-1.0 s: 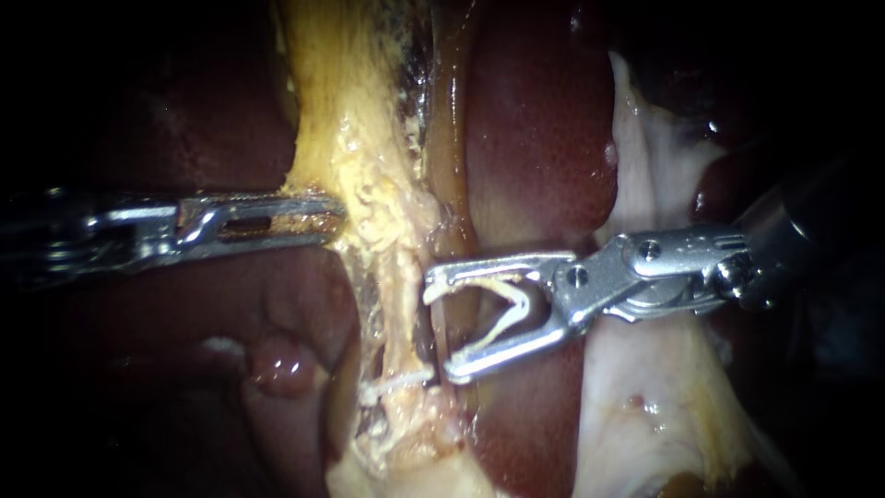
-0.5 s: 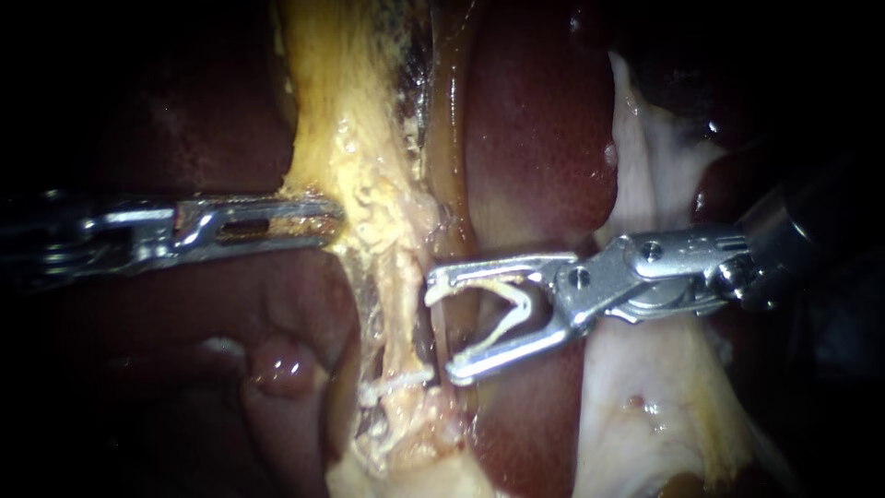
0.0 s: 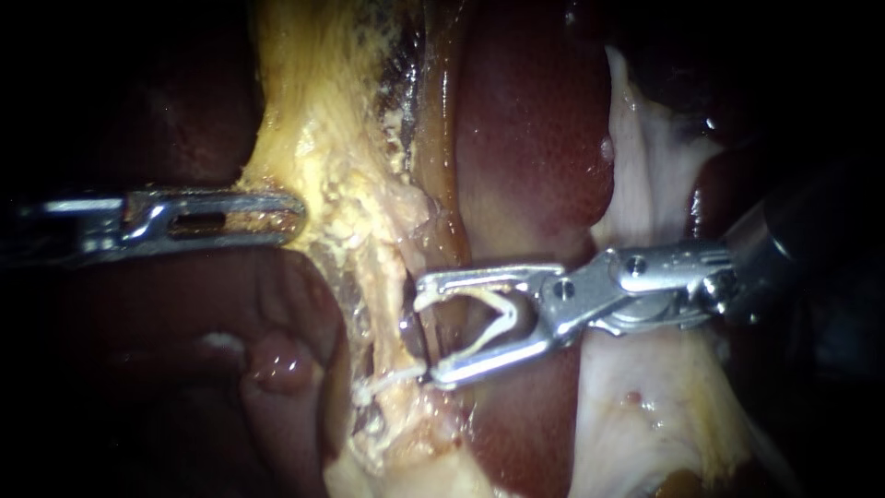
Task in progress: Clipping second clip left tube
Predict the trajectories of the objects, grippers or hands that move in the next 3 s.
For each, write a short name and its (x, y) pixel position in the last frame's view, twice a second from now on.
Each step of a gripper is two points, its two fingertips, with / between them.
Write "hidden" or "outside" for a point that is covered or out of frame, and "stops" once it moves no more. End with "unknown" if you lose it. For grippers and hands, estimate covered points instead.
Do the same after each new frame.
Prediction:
white surgical clip: (473, 321) (451, 349) (444, 340) (424, 341) (397, 365) (382, 384) (368, 393)
right gripper: (418, 284)/(434, 380) (404, 321)/(413, 396) (402, 310)/(404, 380) (391, 311)/(383, 379) (367, 336)/(358, 407) (345, 363)/(345, 421) (319, 394)/(324, 414)

